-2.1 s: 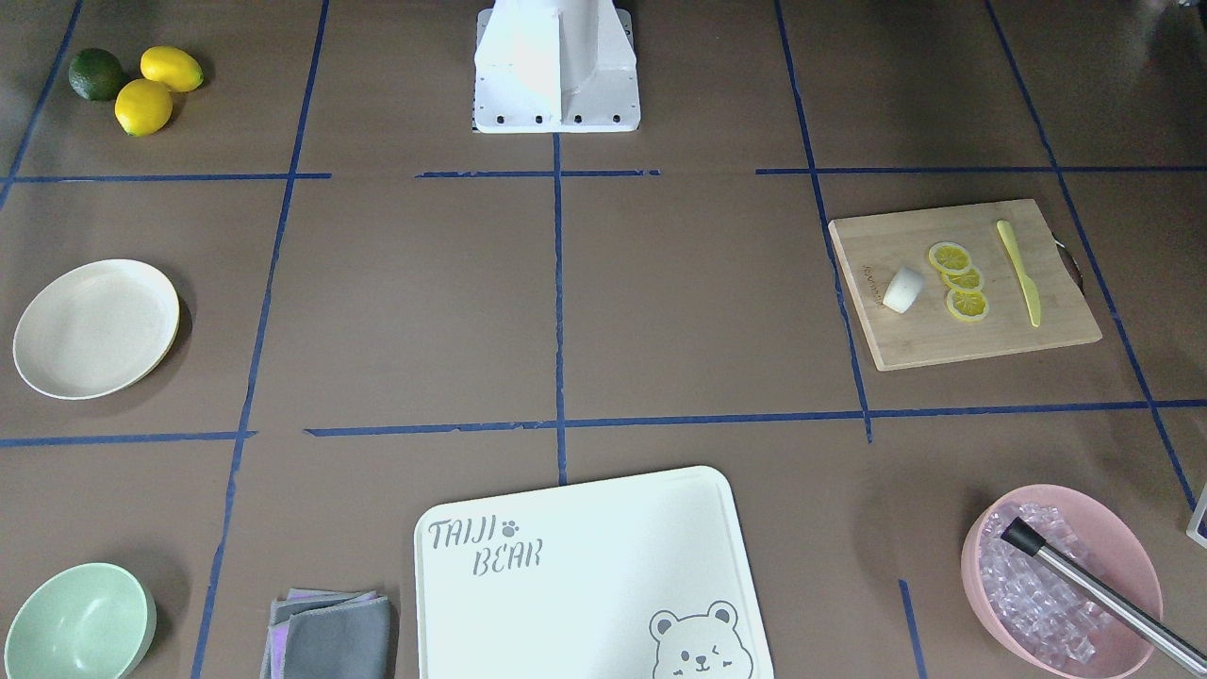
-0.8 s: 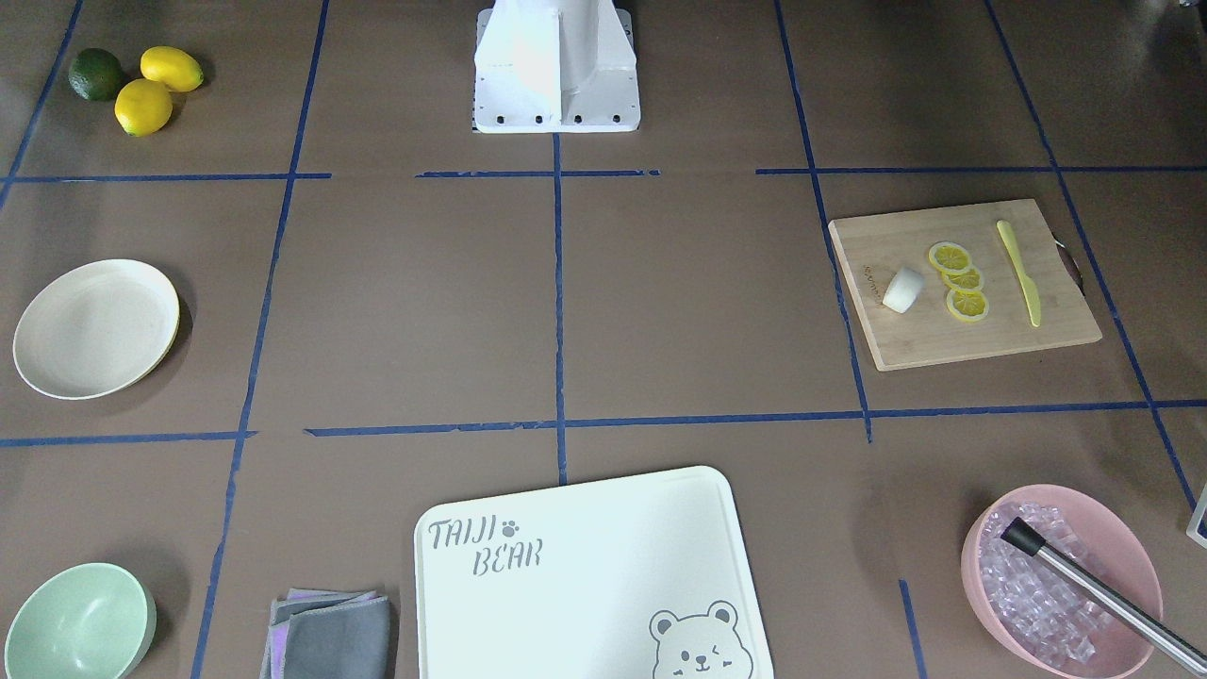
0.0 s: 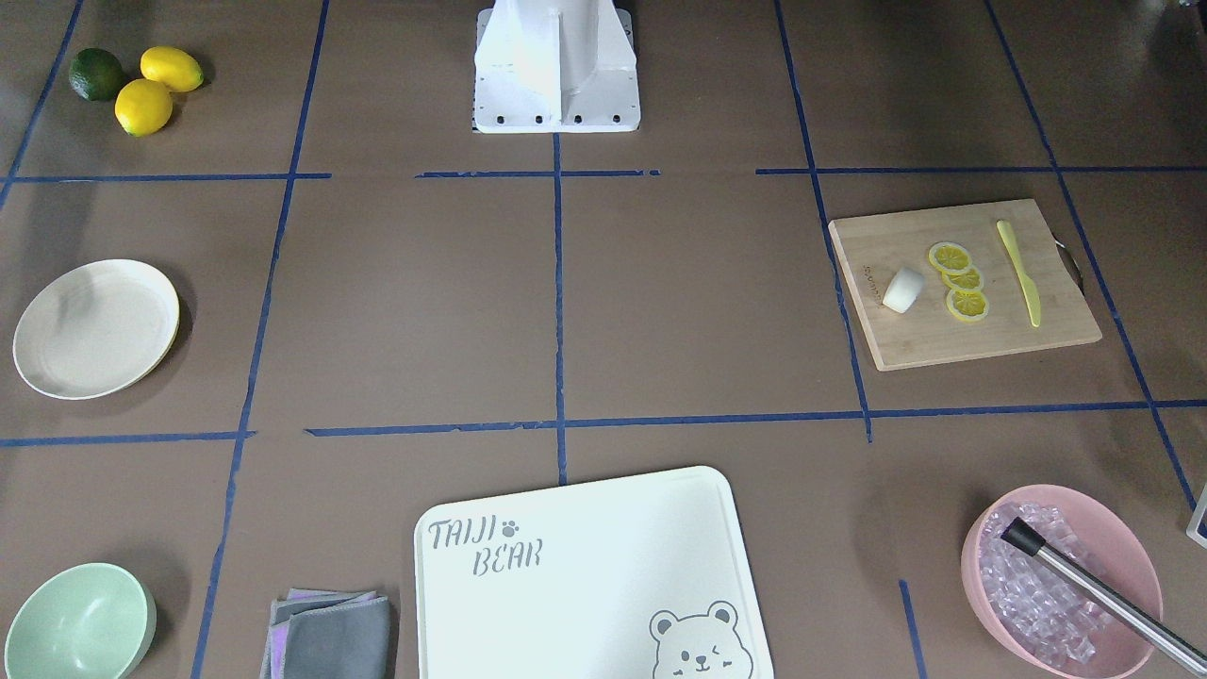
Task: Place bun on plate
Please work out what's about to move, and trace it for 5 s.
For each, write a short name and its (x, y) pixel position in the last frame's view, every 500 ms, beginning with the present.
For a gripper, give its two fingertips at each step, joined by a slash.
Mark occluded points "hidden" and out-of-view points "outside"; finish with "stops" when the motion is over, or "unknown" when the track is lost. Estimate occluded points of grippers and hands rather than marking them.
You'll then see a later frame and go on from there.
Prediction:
round white plate: (96, 328) (96, 328) (96, 328) (96, 329) (96, 331) (89, 325) (131, 333) (261, 354) (427, 353) (510, 346) (540, 334)
robot's right gripper: outside (42, 333)/outside (55, 329)/outside (51, 332)/(8, 332) (37, 333)/(32, 333) (13, 322)/(10, 323) (37, 333)/(35, 334) (192, 357)/(189, 357) (367, 353)/(364, 353) (470, 322)/(467, 322) (492, 308)/(490, 308)

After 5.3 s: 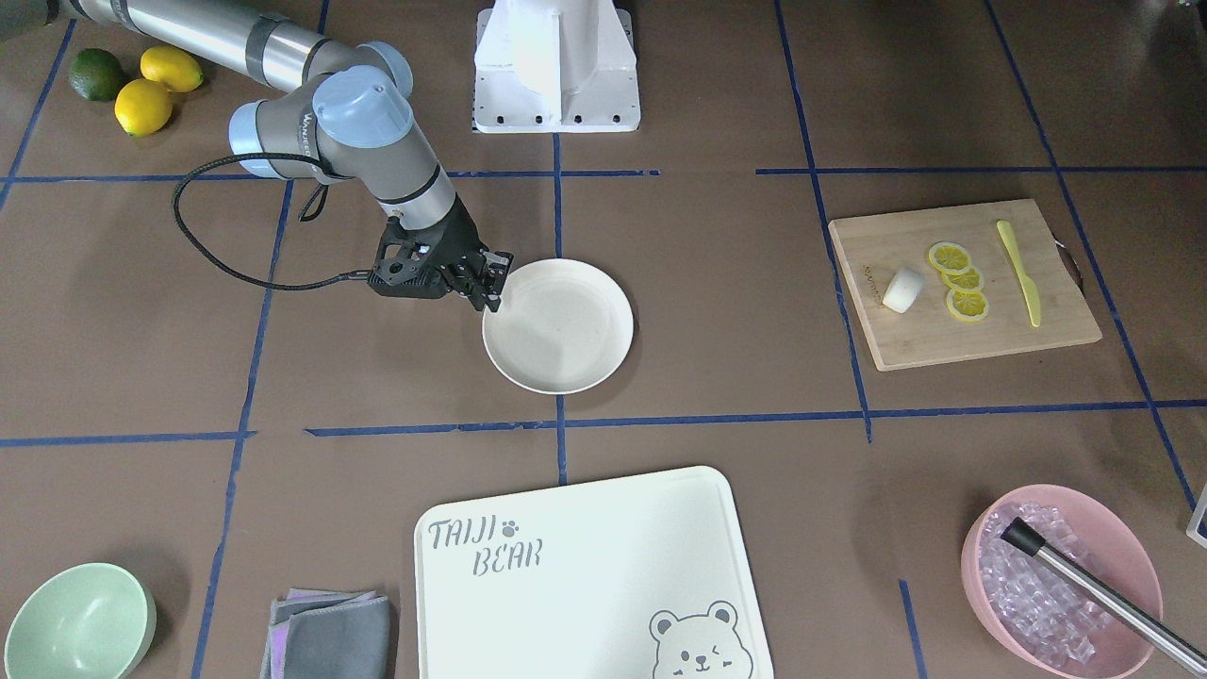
robot's left gripper: outside outside outside/(1153, 227) (1064, 233)/(999, 237) (953, 248)/(893, 252) (935, 273)/(875, 278) (934, 278)/(875, 283) (929, 276)/(870, 282) (931, 279)/(874, 285) (923, 284)/(881, 288) (909, 286)/(892, 287)
robot's right gripper: (496, 307)/(486, 307) (509, 291)/(454, 287) (450, 293)/(381, 286) (345, 319)/(264, 318) (234, 334)/(144, 341) (170, 334)/(78, 345) (163, 333)/(70, 344) stops

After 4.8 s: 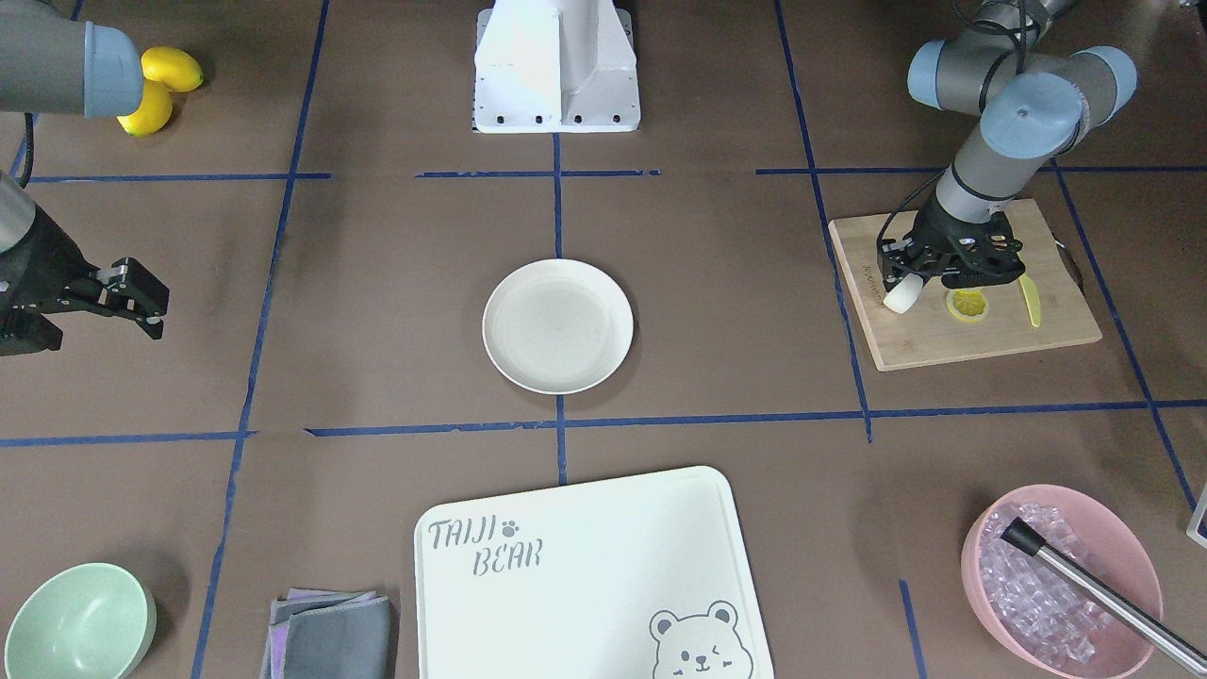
small white bun: (905, 290) (891, 293) (872, 296) (753, 292) (634, 288) (582, 298) (551, 311) (554, 324) stops
robot's left gripper: (916, 285)/(885, 288) (904, 283)/(891, 284) (875, 290)/(861, 291) (786, 284)/(772, 287) (644, 278)/(629, 282) (561, 284)/(547, 288) (558, 305)/(544, 310) (571, 317)/(539, 325) (587, 311)/(525, 327) (657, 298)/(587, 312) (835, 277)/(756, 282)
robot's right gripper: (158, 333)/(65, 343) (153, 330)/(60, 339) (131, 325)/(38, 333) (85, 321)/outside outside outside outside outside outside outside outside

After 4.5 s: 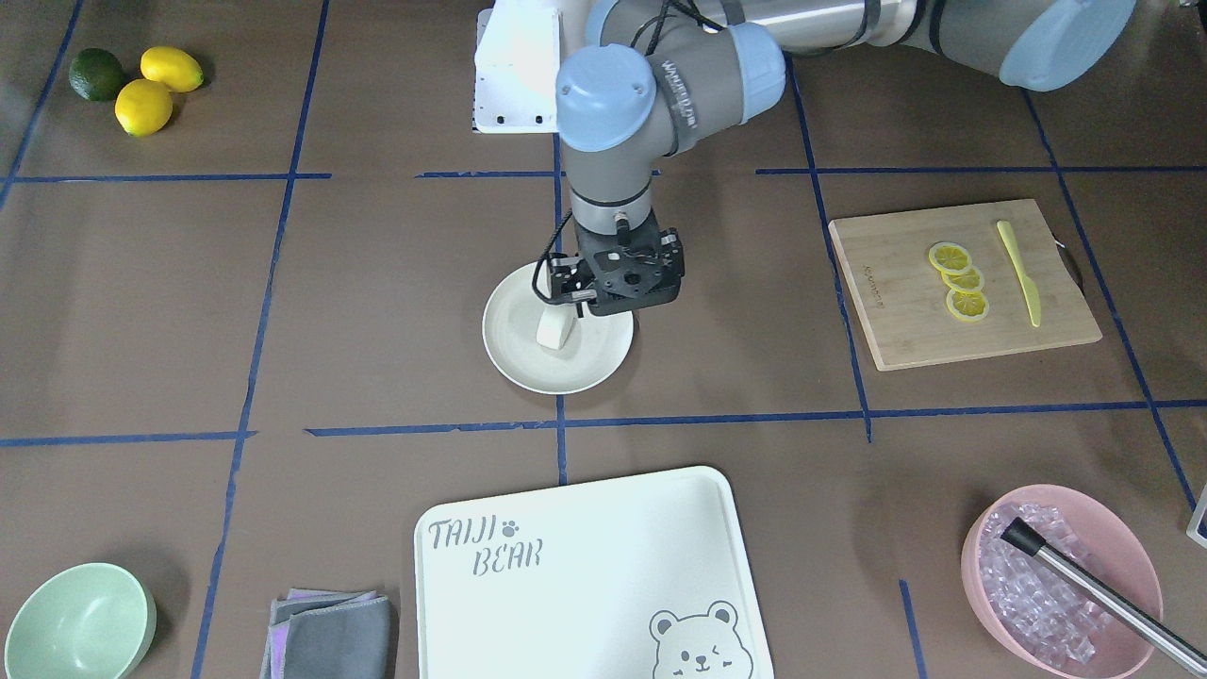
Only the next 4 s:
robot's left gripper: (650, 299)/(580, 314) (825, 278)/(746, 283) (1041, 274)/(955, 267) outside/(1150, 233) outside stops

